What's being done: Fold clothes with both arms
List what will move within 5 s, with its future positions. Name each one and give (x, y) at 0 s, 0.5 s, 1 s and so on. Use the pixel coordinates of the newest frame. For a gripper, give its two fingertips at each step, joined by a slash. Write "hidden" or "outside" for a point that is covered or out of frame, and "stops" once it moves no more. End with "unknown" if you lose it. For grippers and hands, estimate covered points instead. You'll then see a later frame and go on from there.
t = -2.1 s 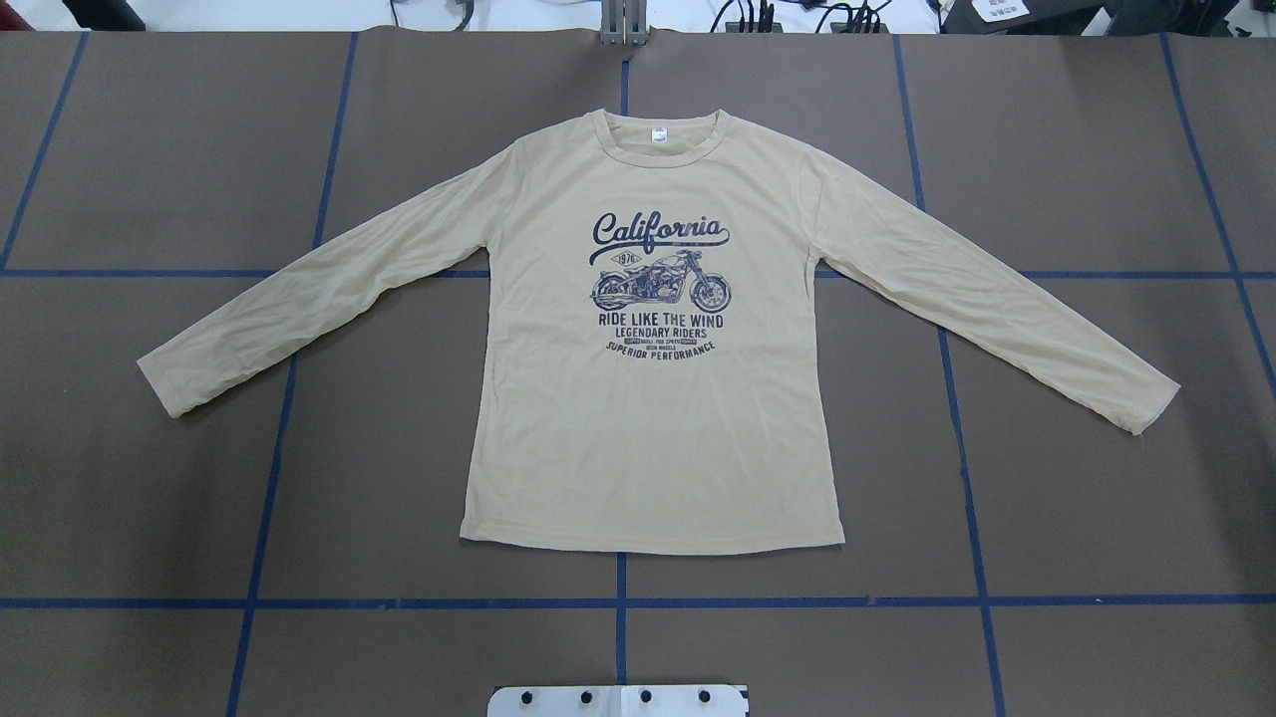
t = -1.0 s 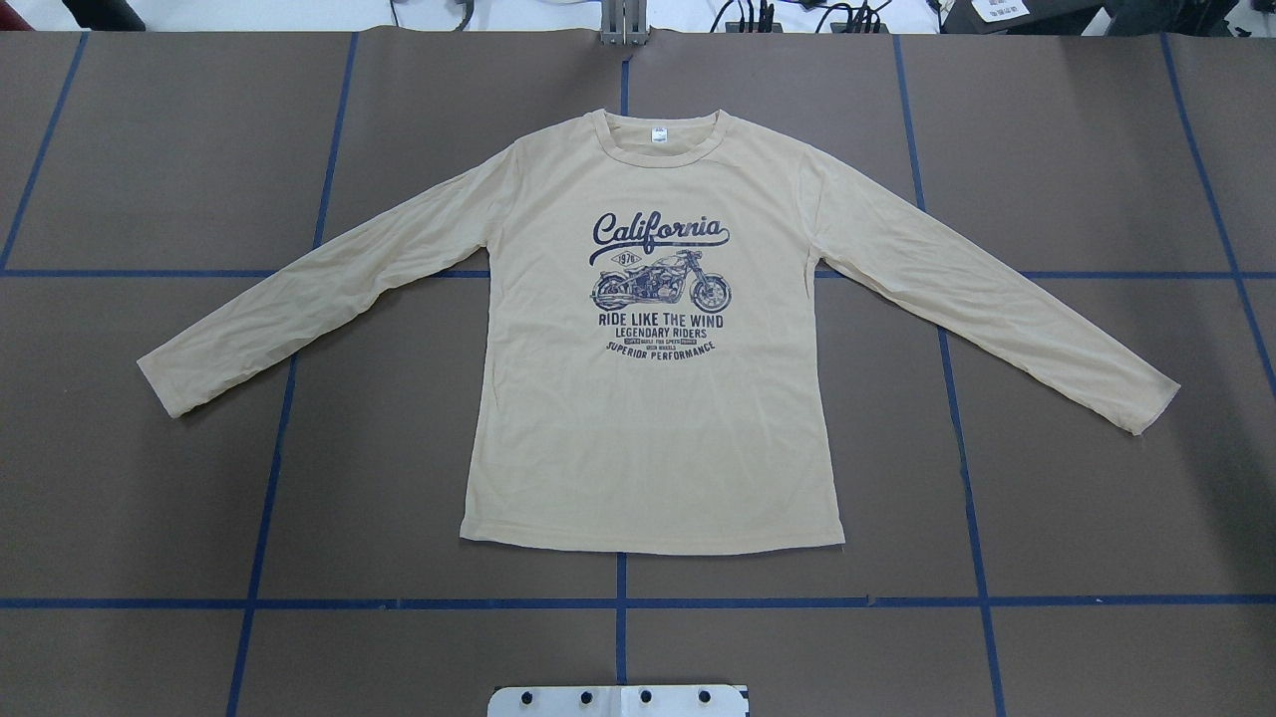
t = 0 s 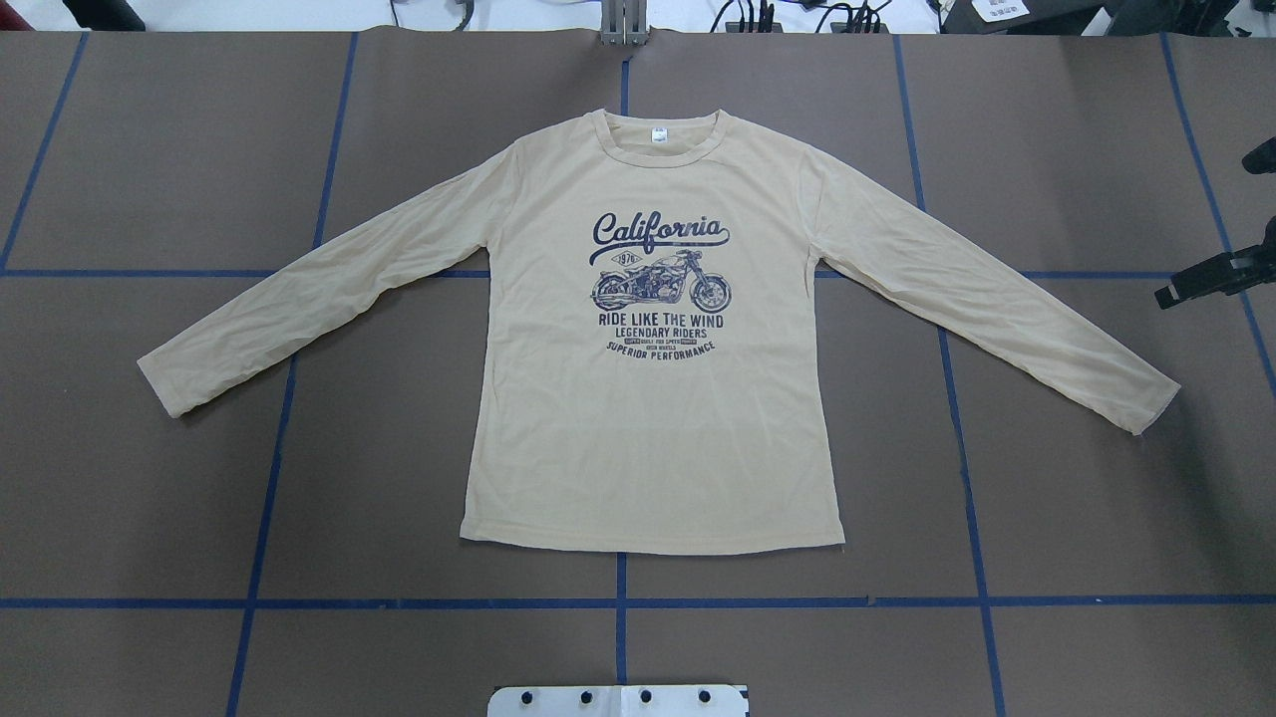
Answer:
cream long-sleeved shirt: (656, 325) (656, 325) (656, 325) (656, 325) (656, 325) (656, 325) (655, 325) (652, 325) (638, 323) (625, 322) (613, 321)
robot's right gripper: (1159, 302)/(1220, 289) (1102, 342)/(1163, 336) (1124, 379)/(1187, 375) (1118, 401)/(1181, 395) (1120, 405)/(1168, 401) (1117, 402)/(1157, 399) (1133, 397)/(1135, 397) (1093, 369)/(1095, 369) (976, 271)/(978, 271) (872, 166)/(874, 166) (730, 77)/(732, 78)

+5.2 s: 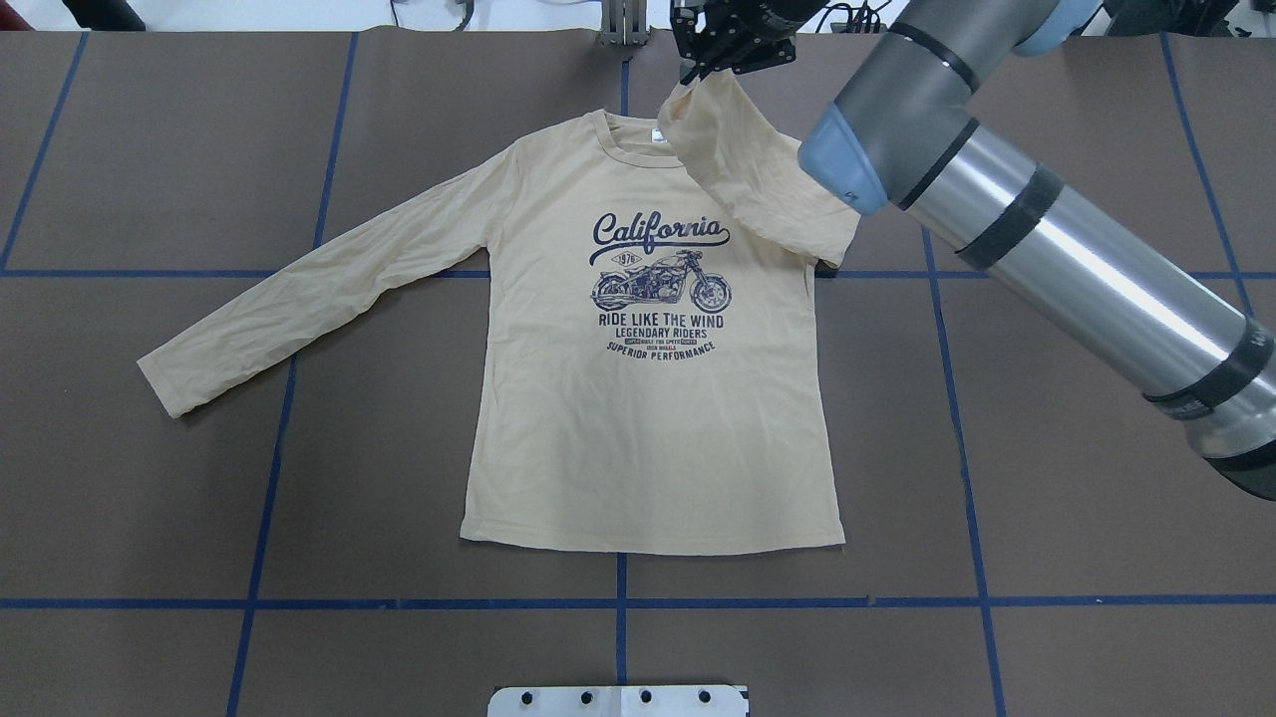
robot's left gripper: outside outside outside outside/(7, 169) outside/(13, 161) outside/(14, 159) outside/(65, 162) (52, 232)/(123, 228) (118, 317)/(187, 308) (126, 349)/(196, 338) (124, 365)/(195, 355)
robot's right gripper: (679, 82)/(682, 82) (614, 138)/(616, 138) (596, 184)/(598, 185) (578, 191)/(580, 191) (554, 186)/(569, 187) (508, 170)/(578, 179) (503, 159)/(577, 174) (535, 155)/(610, 172) (570, 168)/(646, 185) (686, 184)/(767, 188) (829, 186)/(912, 185)

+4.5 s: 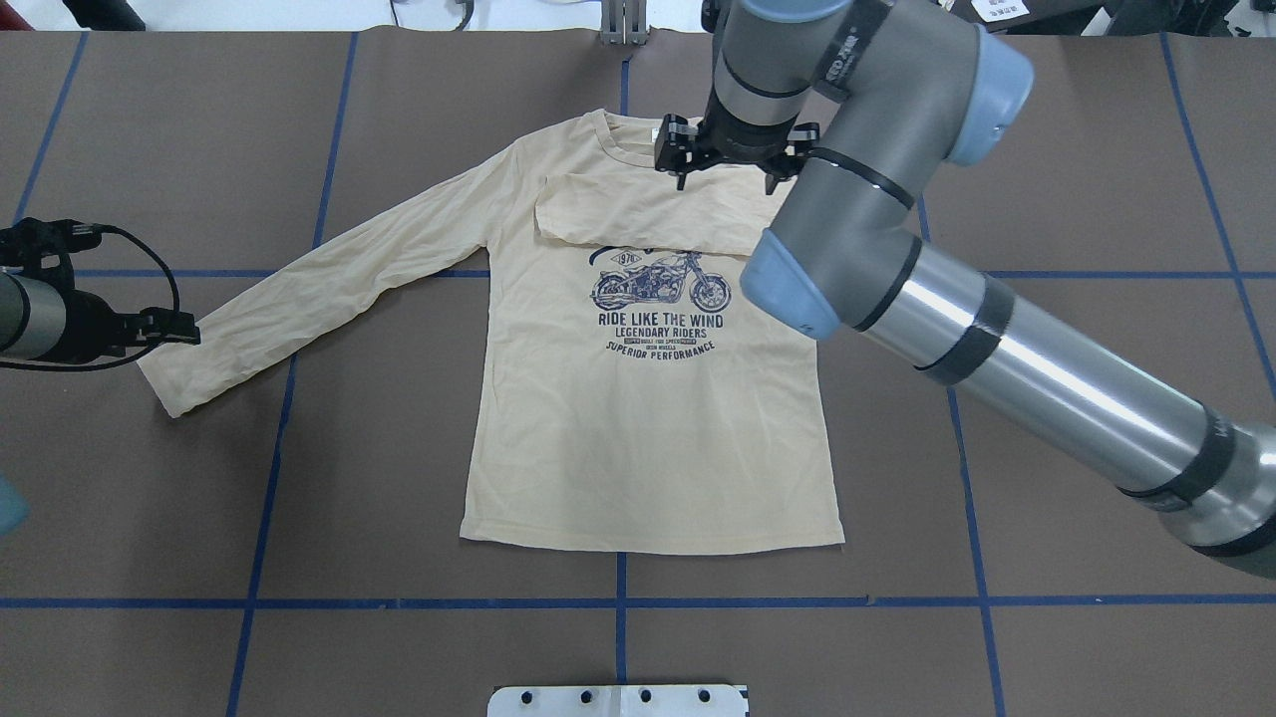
cream long-sleeved shirt: (608, 327) (608, 327) (608, 327) (608, 327) (608, 327) (610, 327) (618, 323) (635, 323) (651, 324) stops
robot's left gripper: (126, 348)/(196, 338) (124, 364)/(195, 355) (128, 380)/(190, 373) (138, 383)/(182, 378) (157, 384)/(158, 384) (171, 380)/(171, 380) (237, 311)/(238, 310) (340, 158)/(341, 157) (526, 84)/(527, 83) (664, 117)/(664, 117) (671, 120)/(671, 120)
robot's right gripper: (682, 184)/(763, 188) (827, 186)/(910, 185) (859, 183)/(942, 181) (862, 180)/(945, 178) (865, 180)/(949, 179) (896, 196)/(979, 194) (989, 254)/(1073, 248) (1072, 295)/(1157, 283) (1095, 309)/(1180, 297) stops

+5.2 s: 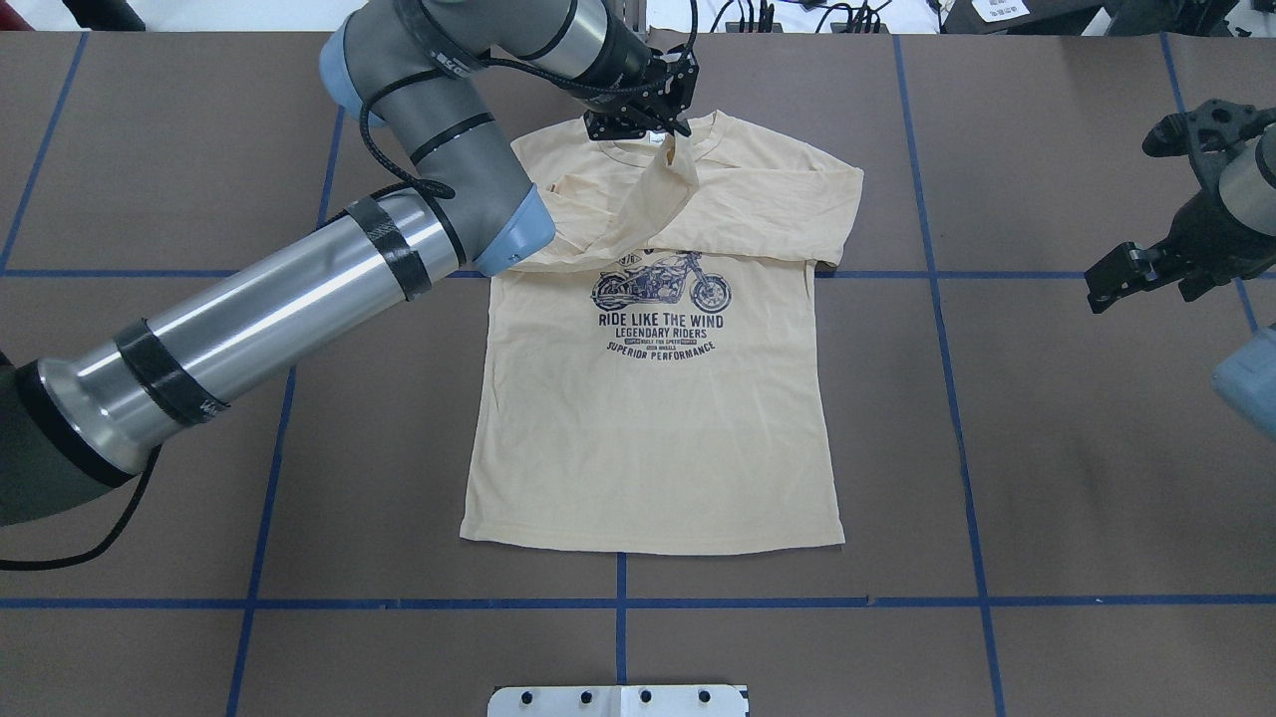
robot's left gripper: (684, 136)/(685, 135) (735, 227)/(735, 226) (755, 261)/(755, 261) (761, 265)/(764, 263) (754, 272)/(806, 250) (707, 271)/(774, 242) (596, 298)/(662, 269) (487, 330)/(557, 308) (427, 349)/(497, 330) (423, 357)/(494, 339) (424, 363)/(495, 345)
robot's right gripper: (1095, 306)/(1181, 294) (1091, 307)/(1176, 296) (1091, 307)/(1176, 297) (1091, 307)/(1175, 297) (1088, 307)/(1172, 297) (1041, 280)/(1124, 279) (935, 297)/(1014, 309) (841, 384)/(917, 400) (788, 464)/(864, 478) (791, 489)/(867, 502) (792, 510)/(868, 522)

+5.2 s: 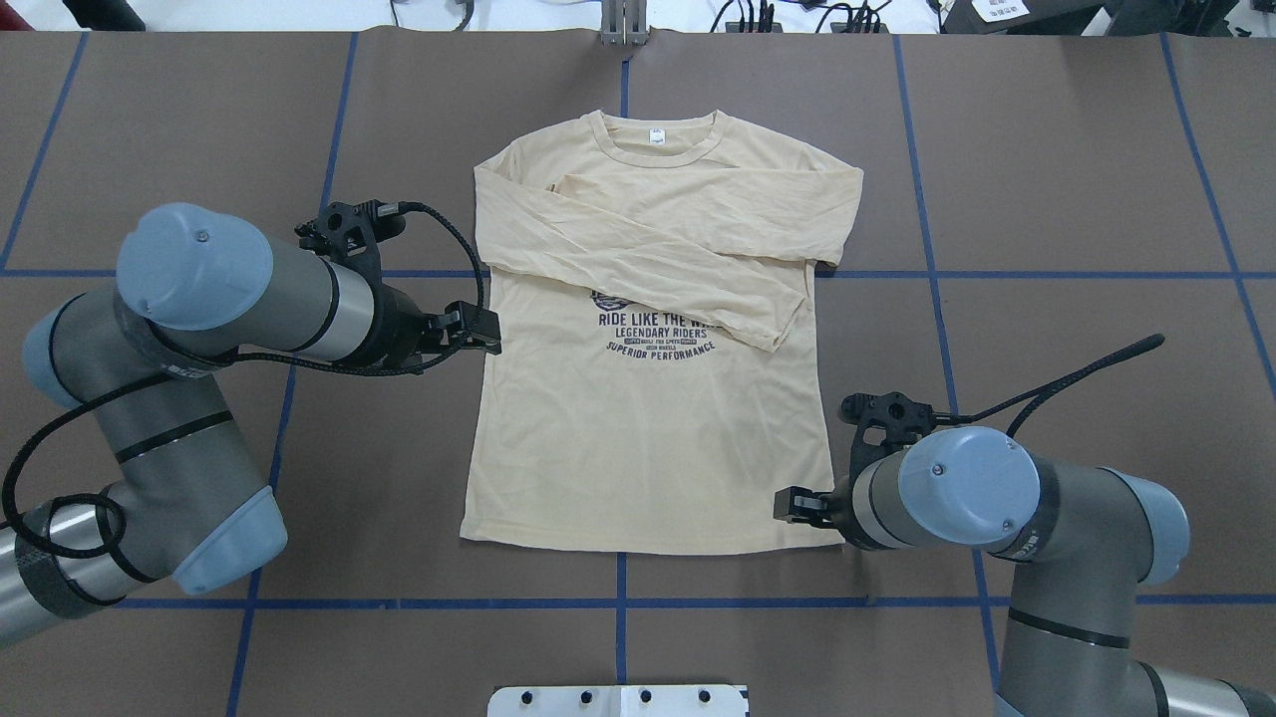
robot's left gripper: (424, 363)/(496, 345) (425, 364)/(496, 346) (426, 364)/(498, 346) (430, 368)/(501, 350) (432, 373)/(503, 355) (431, 375)/(503, 357) (438, 412)/(510, 394) (443, 488)/(516, 474) (451, 526)/(515, 514) stops
robot's right gripper: (792, 515)/(865, 526) (794, 519)/(841, 526) (797, 514)/(844, 520) (801, 511)/(850, 519) (809, 517)/(836, 521) (820, 515)/(821, 515) stops

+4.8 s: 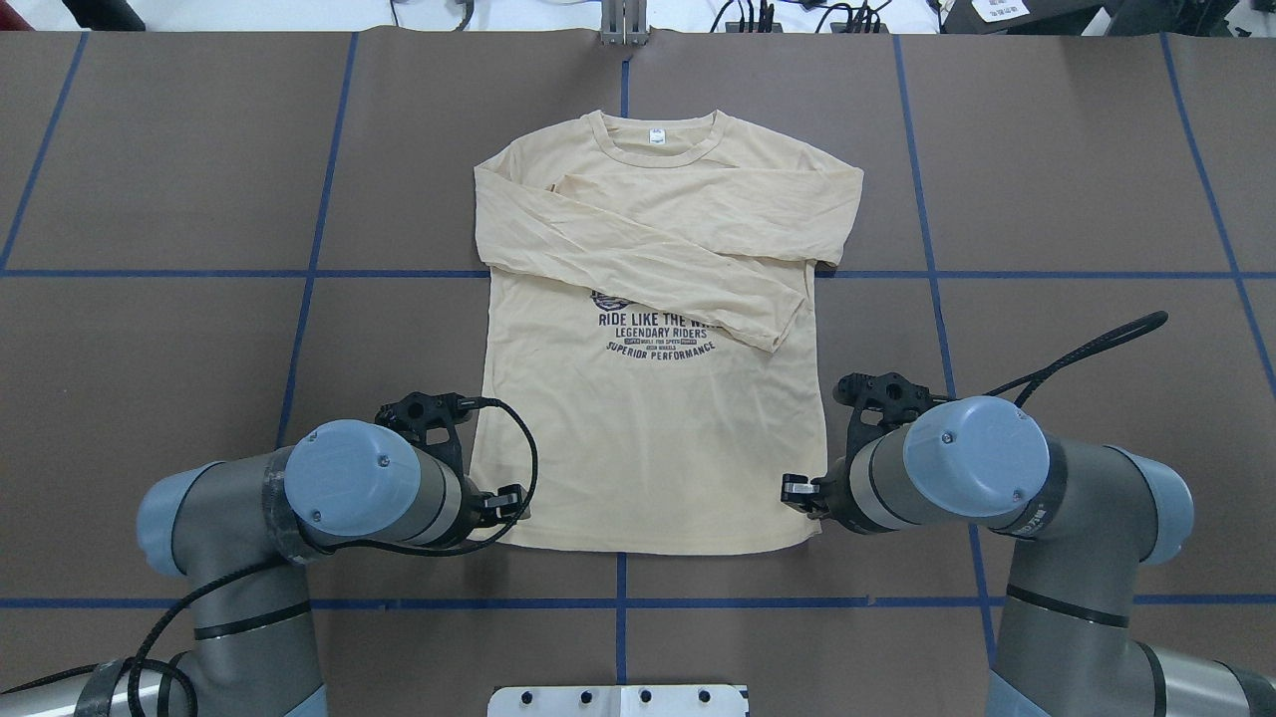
cream long-sleeved shirt: (656, 331) (656, 331) (656, 331) (657, 331) (657, 331) (658, 332) (658, 339) (661, 358) (666, 406) (668, 433) (668, 438)
robot's left gripper: (450, 526)/(511, 515) (445, 528)/(501, 517) (445, 529)/(495, 520) (462, 528)/(483, 524) (475, 525)/(476, 524) (487, 524)/(489, 524) (502, 538)/(504, 537) (507, 542)/(509, 542) (492, 596)/(494, 595) (471, 651)/(473, 651) (480, 600)/(482, 600)
robot's right gripper: (813, 510)/(814, 510) (812, 509)/(814, 510) (813, 509)/(815, 509) (815, 507)/(816, 508) (816, 504)/(817, 504) (818, 507)/(819, 508) (814, 520)/(815, 520) (825, 531)/(825, 532) (840, 596)/(841, 596) (841, 652)/(842, 652) (841, 585)/(842, 585)

